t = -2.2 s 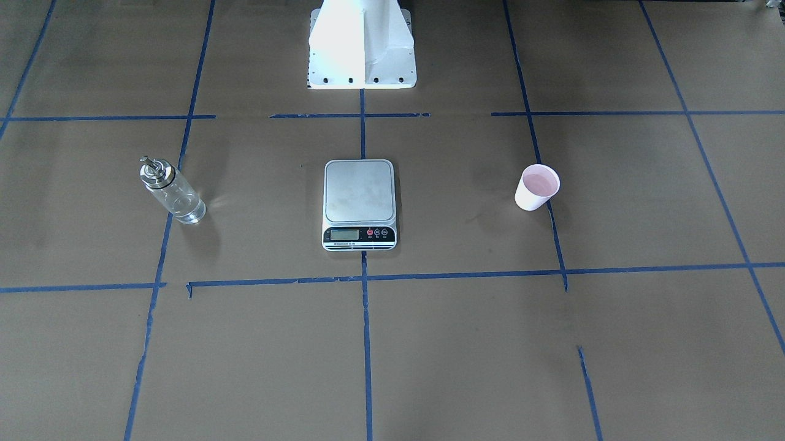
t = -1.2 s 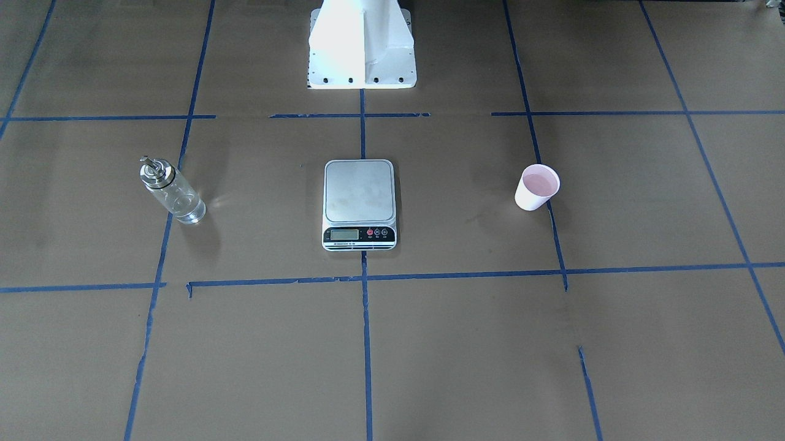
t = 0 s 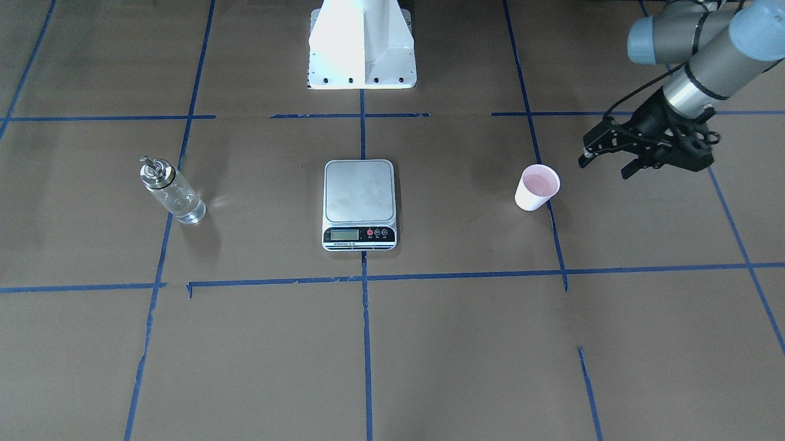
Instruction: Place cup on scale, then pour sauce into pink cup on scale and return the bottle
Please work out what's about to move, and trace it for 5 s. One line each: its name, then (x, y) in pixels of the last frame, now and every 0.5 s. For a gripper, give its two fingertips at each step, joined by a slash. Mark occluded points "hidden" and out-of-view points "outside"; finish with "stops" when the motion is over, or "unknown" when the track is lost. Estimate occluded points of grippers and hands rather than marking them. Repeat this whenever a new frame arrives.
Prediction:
pink cup: (536, 187) (536, 187) (536, 187) (536, 187) (536, 187) (522, 185) (451, 176) (371, 167) (363, 173) (358, 178) (359, 182)
robot's left gripper: (626, 175)/(586, 164) (597, 183)/(561, 179) (586, 188)/(550, 186) (573, 184)/(537, 182) (563, 183)/(536, 182) (545, 179)/(544, 180) (467, 173)/(466, 173) (391, 161)/(389, 161) (383, 168)/(381, 168) (379, 175)/(378, 175) (379, 179)/(378, 179)

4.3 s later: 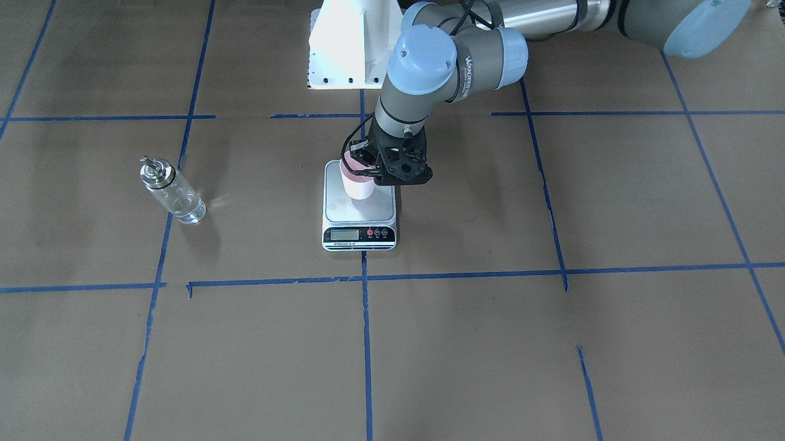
robot's left gripper: (380, 170)/(379, 170) (380, 179)/(378, 179) (381, 173)/(370, 173) (399, 161)/(362, 158) (422, 169)/(385, 167) (461, 177)/(420, 172) (581, 205)/(535, 196) (696, 210)/(642, 199) (717, 206)/(662, 195) (725, 202)/(668, 190) (726, 201)/(670, 190)
robot's right gripper: outside outside (7, 130)/outside (74, 123)/(30, 145) (154, 128)/(110, 143) (199, 137)/(156, 145) (194, 151)/(149, 155) (194, 162)/(148, 165) (203, 165)/(158, 169) (205, 169)/(160, 172) (199, 175)/(153, 177)

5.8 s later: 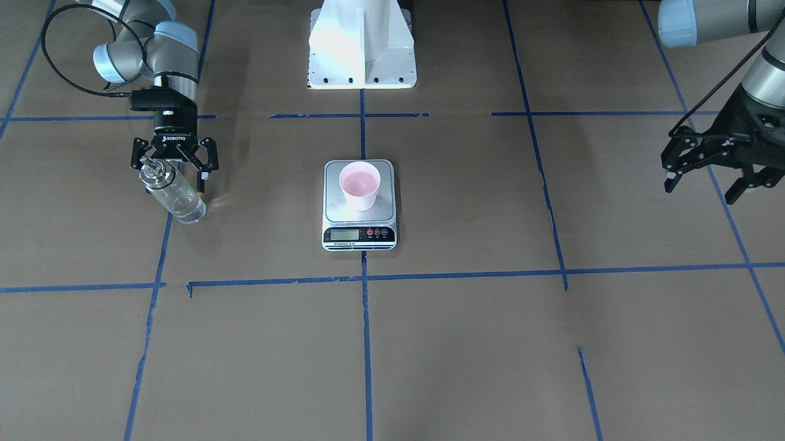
clear glass bottle with metal spout: (174, 191) (174, 191) (174, 191) (183, 190) (201, 187) (219, 185) (231, 184) (239, 186) (246, 187) (255, 187) (268, 187)
robot's left gripper: (726, 200)/(669, 189) (726, 200)/(669, 188) (727, 199)/(669, 188) (728, 199)/(671, 188) (729, 201)/(671, 190) (728, 201)/(671, 190) (727, 200)/(670, 189) (727, 199)/(670, 188) (728, 200)/(671, 188) (732, 200)/(671, 188) (750, 199)/(688, 185)
robot's right gripper: (200, 191)/(154, 192) (198, 196)/(152, 196) (201, 202)/(156, 202) (202, 203)/(162, 204) (209, 197)/(176, 203) (226, 196)/(191, 203) (265, 194)/(232, 205) (278, 198)/(245, 209) (284, 198)/(248, 208) (272, 201)/(238, 205) (280, 199)/(256, 198)

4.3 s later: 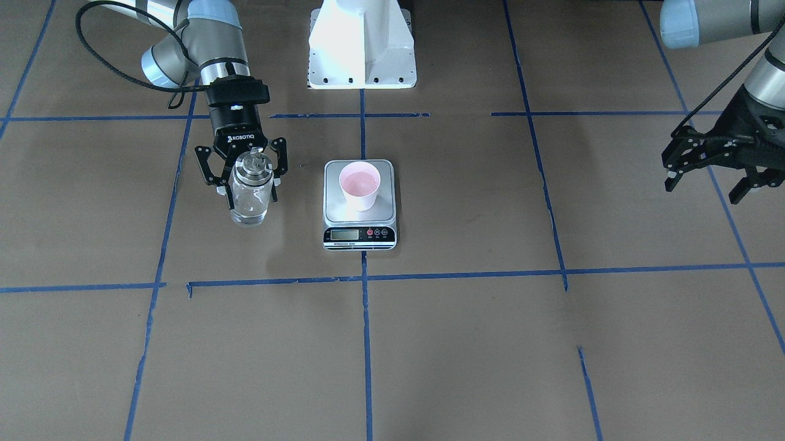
clear glass bottle with metal spout: (250, 187) (263, 187) (275, 187) (284, 187) (283, 186) (281, 184) (280, 183) (279, 183) (278, 186) (276, 188) (258, 188)
robot's left gripper: (731, 200)/(670, 188) (739, 199)/(678, 186) (760, 198)/(697, 184) stops
robot's right gripper: (272, 201)/(236, 207) (275, 202)/(246, 202) (286, 198)/(269, 196) (288, 199)/(280, 196) (283, 199)/(282, 195) (277, 198)/(285, 193) (275, 196)/(287, 190) (276, 197)/(287, 189) (274, 201)/(270, 192) (284, 202)/(265, 196) (280, 198)/(251, 193)

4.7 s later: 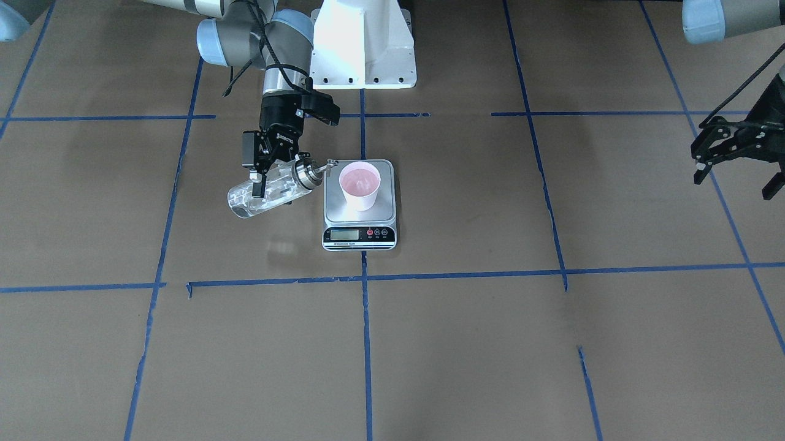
clear glass bottle with metal spout: (276, 189) (245, 188) (215, 187) (184, 186) (165, 190) stops
robot's left gripper: (764, 196)/(699, 181) (764, 195)/(700, 181) (765, 196)/(701, 181) (772, 194)/(706, 180) (776, 191)/(709, 177) stops
robot's right gripper: (285, 202)/(263, 196) (272, 194)/(238, 190) (231, 191)/(195, 190) (199, 203)/(166, 203) (182, 206)/(148, 206) (187, 203)/(154, 203) (188, 201)/(155, 201) (188, 200)/(156, 200) (197, 194)/(151, 194) (196, 185)/(150, 185) (196, 163)/(151, 167)

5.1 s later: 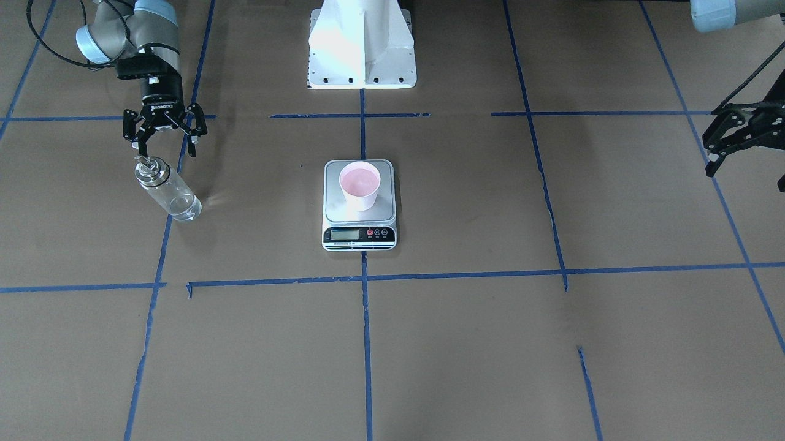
robot's left gripper: (779, 188)/(712, 174) (779, 187)/(712, 173) (780, 190)/(713, 176) outside/(723, 182) outside/(767, 187) outside outside outside outside outside outside
robot's right gripper: (192, 157)/(148, 162) (145, 144)/(101, 151) (116, 147)/(72, 155) (94, 162)/(47, 168) (53, 179)/(2, 185) outside outside outside outside outside outside

